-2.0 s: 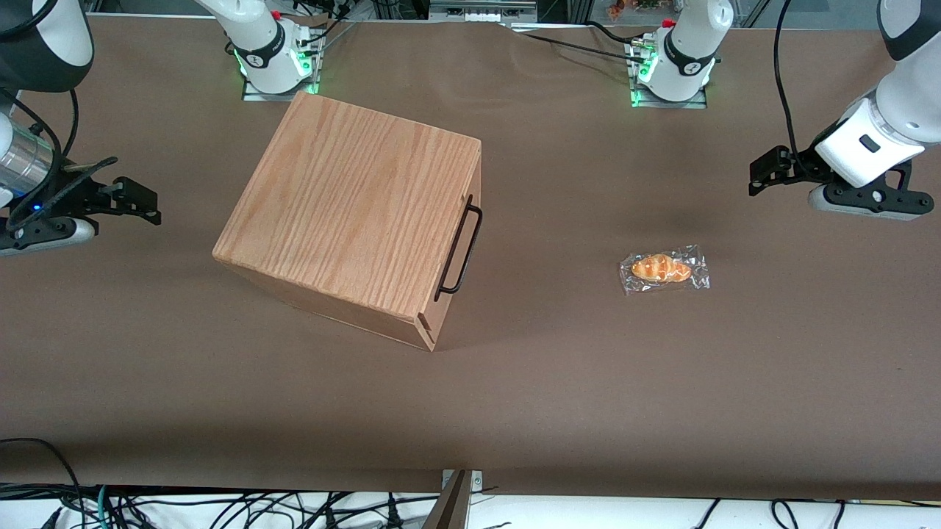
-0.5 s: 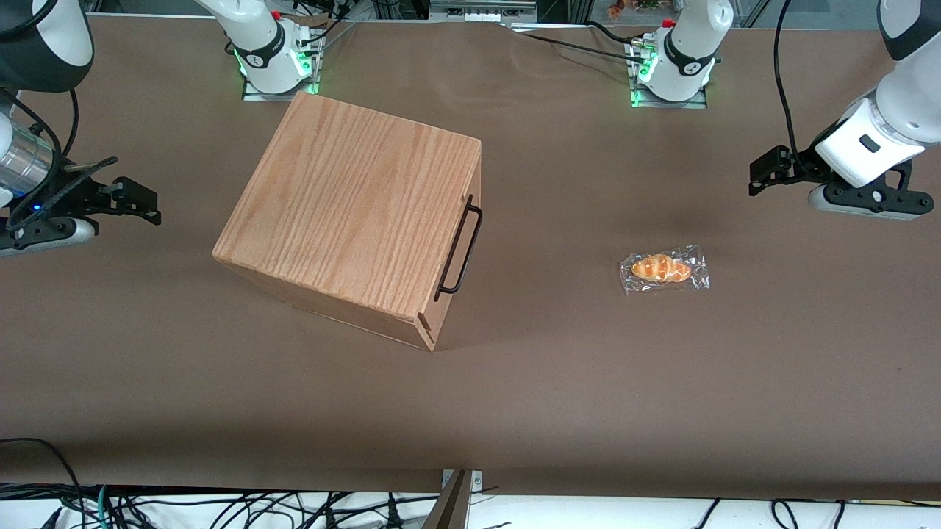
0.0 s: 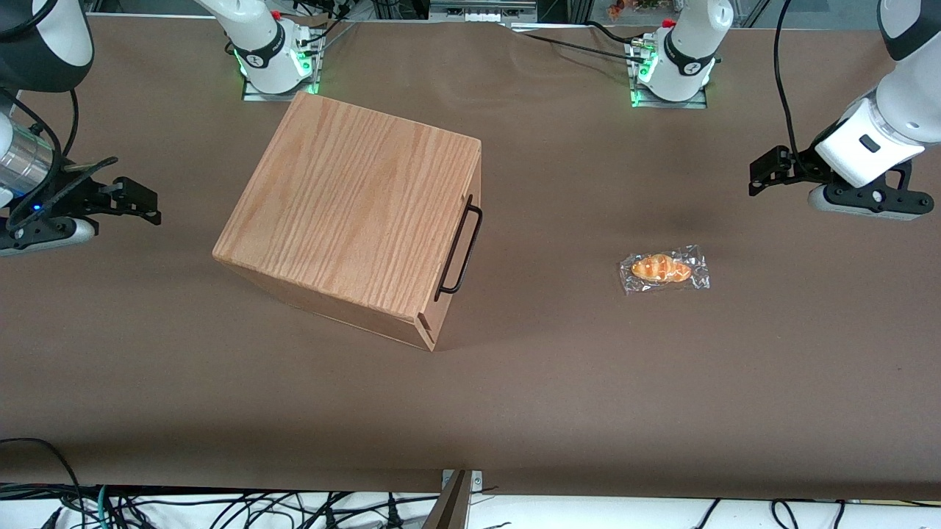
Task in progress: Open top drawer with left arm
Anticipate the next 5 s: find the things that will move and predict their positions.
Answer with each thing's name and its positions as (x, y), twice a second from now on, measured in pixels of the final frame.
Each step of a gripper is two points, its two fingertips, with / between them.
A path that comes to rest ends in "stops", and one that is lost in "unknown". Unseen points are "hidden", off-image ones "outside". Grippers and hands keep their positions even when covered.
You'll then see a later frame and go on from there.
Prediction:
gripper: (753, 190)/(810, 197) (752, 190)/(809, 197) (718, 193)/(772, 203) (628, 203)/(680, 222) (528, 212)/(576, 229) (468, 236)/(515, 249) (468, 237)/(514, 251) (469, 239)/(514, 253) (469, 241)/(515, 254) (470, 243)/(516, 256) (483, 254)/(529, 266)

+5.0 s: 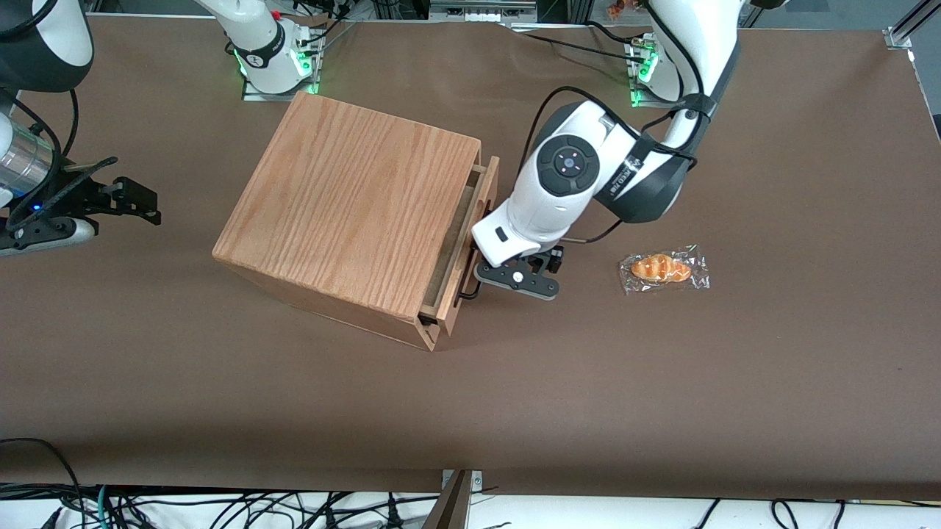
wooden top drawer with black handle: (388, 225) (414, 232) (426, 236) (430, 237) stops
gripper: (486, 255)/(532, 268) (511, 271)/(557, 284) (526, 277)/(572, 289) (530, 276)/(576, 288) (531, 275)/(576, 289) (531, 276)/(577, 289) (532, 275)/(577, 290) (534, 272)/(579, 287) (549, 263)/(596, 278) (613, 237)/(666, 250) (709, 223)/(767, 232)

